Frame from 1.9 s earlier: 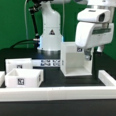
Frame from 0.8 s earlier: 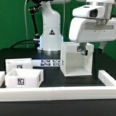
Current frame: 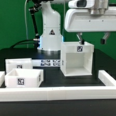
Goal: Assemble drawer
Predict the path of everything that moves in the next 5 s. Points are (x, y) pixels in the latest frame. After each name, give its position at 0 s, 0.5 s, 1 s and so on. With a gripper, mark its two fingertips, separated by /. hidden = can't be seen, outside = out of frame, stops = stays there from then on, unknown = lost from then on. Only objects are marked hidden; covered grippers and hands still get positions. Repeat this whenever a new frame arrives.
white drawer housing: (77, 59) (77, 59) (77, 59) (77, 59) (77, 58) (76, 60) (76, 62) (77, 66) (79, 68) (81, 70) (81, 69)
gripper: (84, 44)/(101, 43) (82, 41)/(99, 41) (82, 41)/(98, 40) (82, 47)/(97, 46) (86, 47)/(92, 46) (89, 46)/(89, 46) (87, 48)/(88, 48) (90, 51)/(91, 51) (95, 54)/(96, 54) (96, 53)/(97, 53) (96, 54)/(98, 54)

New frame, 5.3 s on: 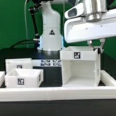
white drawer housing: (81, 68) (82, 67) (84, 67) (87, 67) (96, 71) stops
gripper: (97, 53)/(99, 53) (97, 53)/(98, 53) (96, 52)/(97, 52) (95, 53)/(96, 53) (101, 58)/(101, 58) (100, 58)/(103, 58) (98, 55)/(108, 53) (98, 47)/(112, 46) (93, 47)/(114, 45) (90, 48)/(113, 44) (61, 48)/(81, 45)

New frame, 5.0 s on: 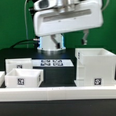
white drawer with knob: (24, 79) (24, 79) (24, 79) (24, 79) (24, 79) (24, 79) (24, 79) (24, 78) (23, 77) (25, 77) (31, 77)
gripper: (61, 48)/(81, 45) (56, 48)/(77, 45) (37, 56)/(57, 55) (35, 60)/(55, 59) (29, 72)/(48, 72) (28, 79)/(47, 80) (32, 80)/(47, 80) (39, 80)/(40, 80) (39, 80)/(40, 80) (38, 76)/(39, 76) (39, 77)/(40, 77)

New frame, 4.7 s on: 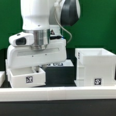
white drawer with knob: (26, 77) (34, 77) (37, 78) (47, 79) (57, 80) (63, 81) (66, 82) (67, 82) (67, 82) (68, 81) (69, 81)
gripper: (38, 77)/(39, 76) (39, 76)/(40, 75) (37, 76)/(38, 76) (39, 77)/(39, 76) (50, 77)/(50, 76) (53, 78)/(53, 77) (57, 80)/(57, 79) (57, 80)/(57, 80) (57, 80)/(57, 80) (57, 80)/(57, 80) (58, 80)/(58, 79)

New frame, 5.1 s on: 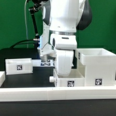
white drawer with knob: (69, 81) (70, 81) (74, 82) (75, 82) (75, 82) (75, 82) (75, 82) (75, 82) (77, 82) (80, 82) (81, 82)
gripper: (58, 79)/(58, 79) (58, 79)/(58, 79) (63, 79)/(63, 79) (65, 80)/(65, 79) (67, 76)/(64, 70) (58, 76)/(54, 69) (52, 82)/(49, 73) (53, 85)/(50, 76) (61, 85)/(57, 76) (65, 85)/(62, 77) (65, 86)/(64, 77)

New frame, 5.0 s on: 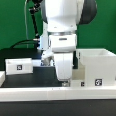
white drawer with knob: (81, 82) (84, 82) (87, 81) (92, 80) (92, 81) stops
gripper: (65, 86)/(64, 77) (68, 87)/(65, 78) (71, 86)/(67, 77) (77, 84)/(73, 76) (59, 84)/(56, 76) (42, 70)/(42, 65) (39, 68)/(42, 64) (36, 69)/(44, 64) (25, 60)/(38, 58) (23, 59)/(39, 58) (23, 59)/(38, 58)

